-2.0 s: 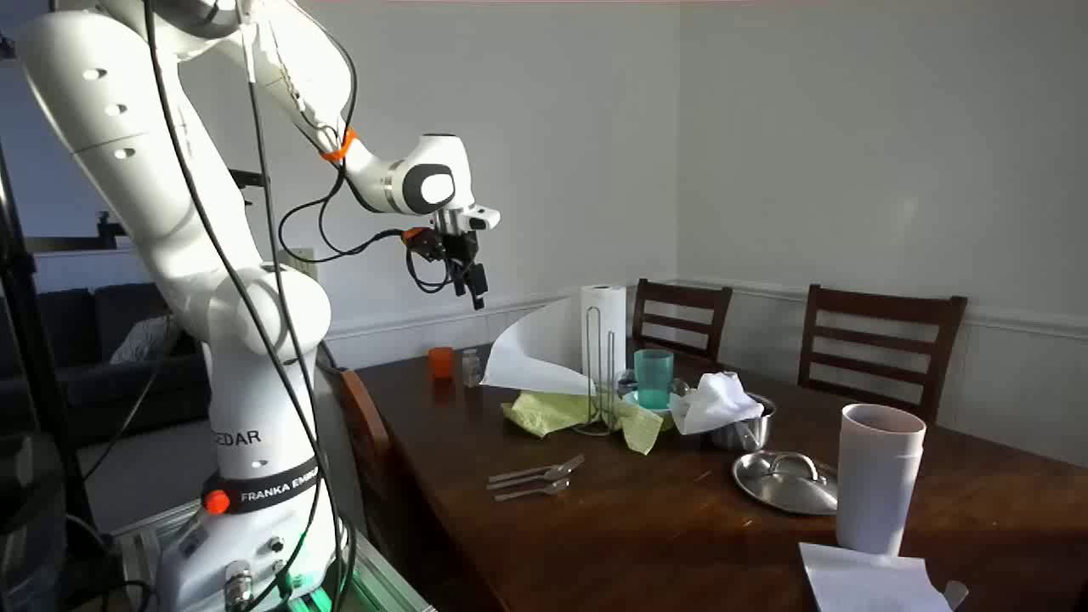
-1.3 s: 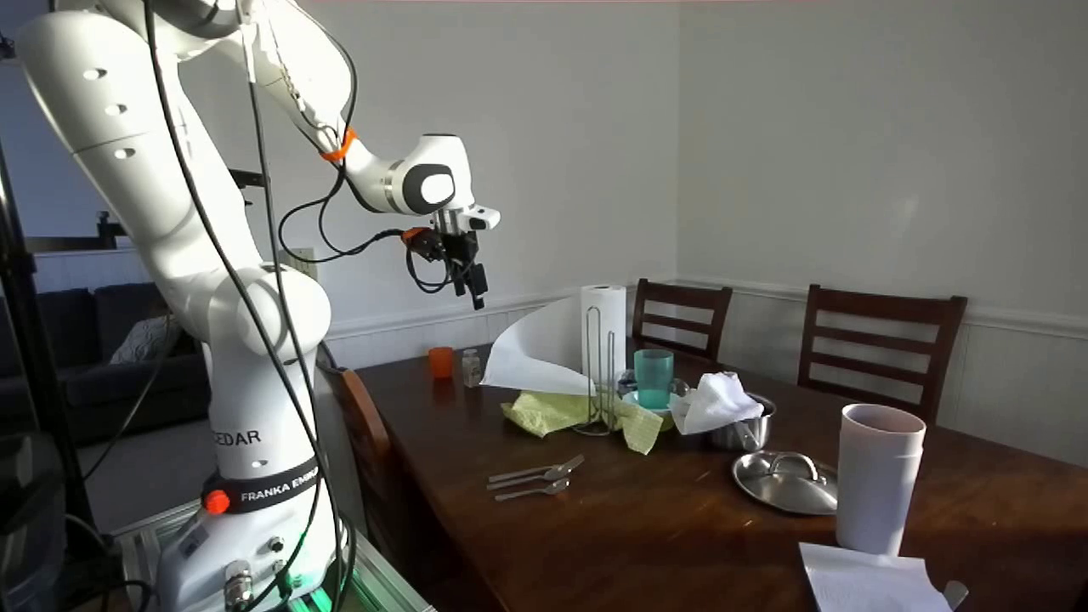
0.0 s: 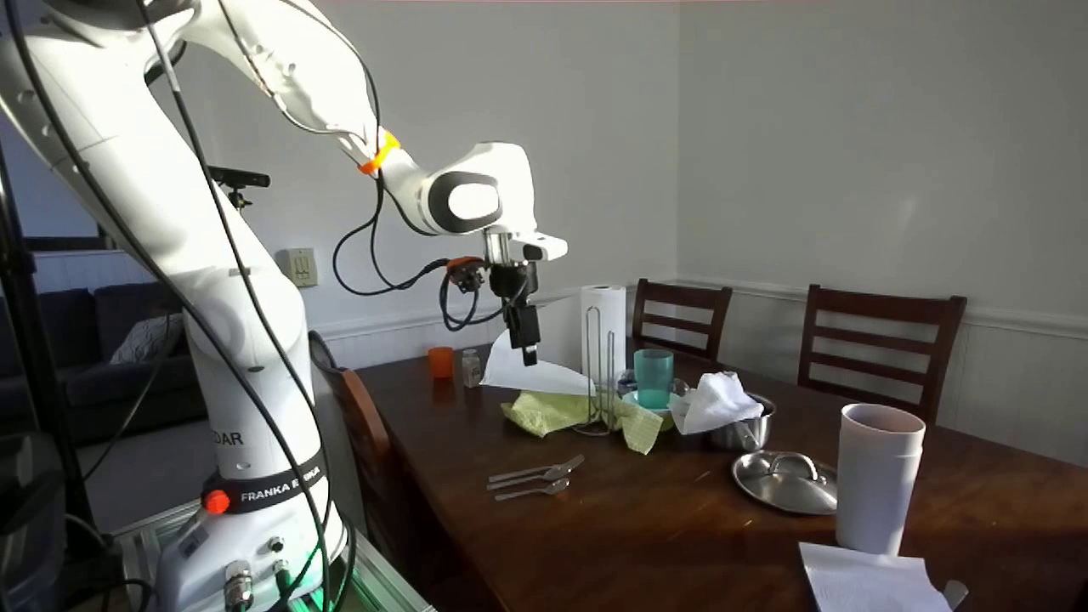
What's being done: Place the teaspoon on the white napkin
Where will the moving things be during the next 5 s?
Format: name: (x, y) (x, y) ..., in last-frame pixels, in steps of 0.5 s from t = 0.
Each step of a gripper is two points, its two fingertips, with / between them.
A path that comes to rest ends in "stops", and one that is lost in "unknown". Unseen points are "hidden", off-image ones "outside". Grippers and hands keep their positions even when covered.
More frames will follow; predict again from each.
gripper: (533, 362)/(520, 346) (509, 403)/(500, 385) (506, 421)/(498, 401) (493, 443)/(487, 423) (490, 477)/(486, 455) (505, 489)/(503, 465) (507, 497)/(511, 473) (518, 496)/(521, 478) (525, 497)/(527, 481) (530, 493)/(531, 488) (542, 490)/(541, 488)

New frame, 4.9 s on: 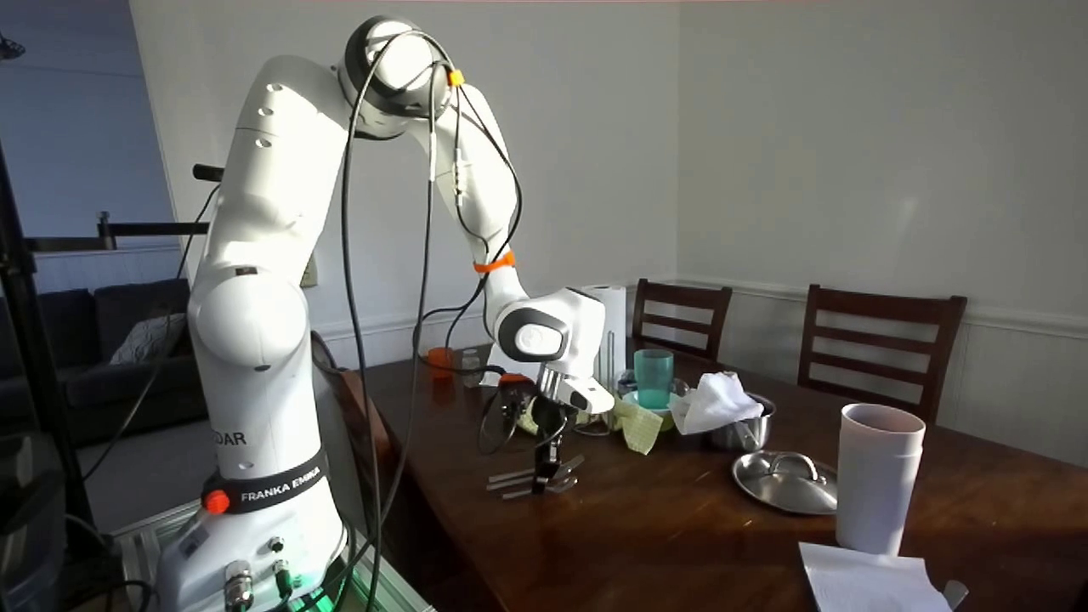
metal teaspoon: (542, 488) (576, 464) (629, 456) (694, 495) (703, 498) (743, 523) (792, 559) (815, 588) (808, 589) (798, 584) (793, 582)
white napkin: (872, 580) (872, 580) (872, 580) (872, 580) (872, 580) (872, 580) (872, 580) (872, 580) (858, 579) (847, 578) (842, 577)
gripper: (538, 491)/(537, 489) (572, 467)/(571, 466) (629, 459)/(627, 457) (699, 498)/(696, 497) (698, 498)/(694, 497) (746, 520)/(742, 520) (798, 566)/(792, 565) (822, 589)/(816, 587) (846, 600)/(811, 593) (822, 574)/(759, 559) (782, 505)/(735, 494)

